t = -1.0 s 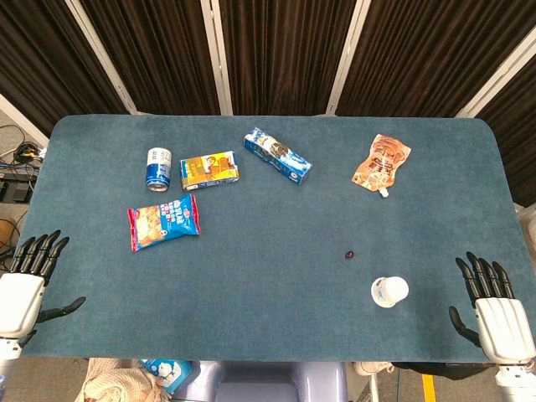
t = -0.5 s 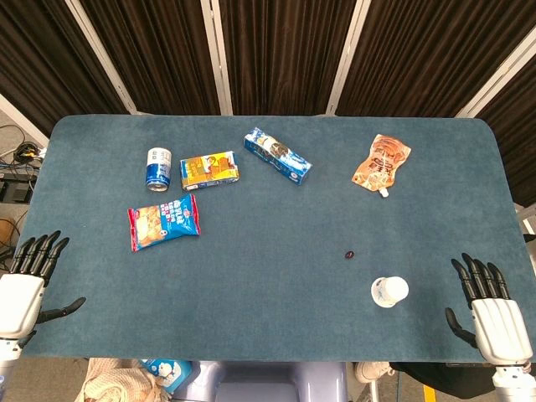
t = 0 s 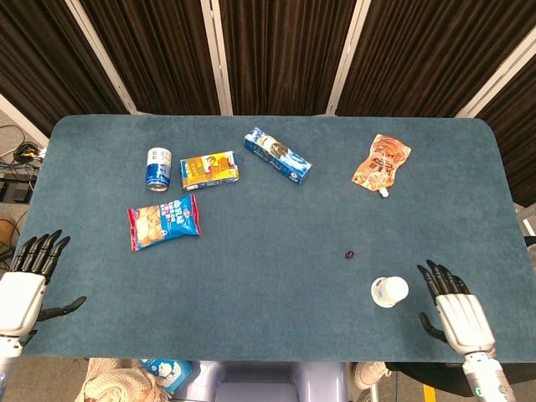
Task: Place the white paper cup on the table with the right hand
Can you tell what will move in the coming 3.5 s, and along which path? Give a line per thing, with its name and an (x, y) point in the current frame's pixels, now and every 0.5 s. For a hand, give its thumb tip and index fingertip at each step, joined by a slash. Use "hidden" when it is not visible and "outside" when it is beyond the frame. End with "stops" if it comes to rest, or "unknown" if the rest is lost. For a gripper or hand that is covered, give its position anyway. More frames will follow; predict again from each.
white paper cup: (389, 291) (389, 291) (389, 293) (383, 290) (366, 265) (355, 259) stops
right robot hand: (421, 313)/(419, 265) (408, 311)/(403, 269) (401, 308)/(396, 274) (395, 303)/(390, 273) (377, 279)/(373, 249) (365, 270)/(362, 241) (364, 267)/(361, 234) (366, 267)/(363, 226)

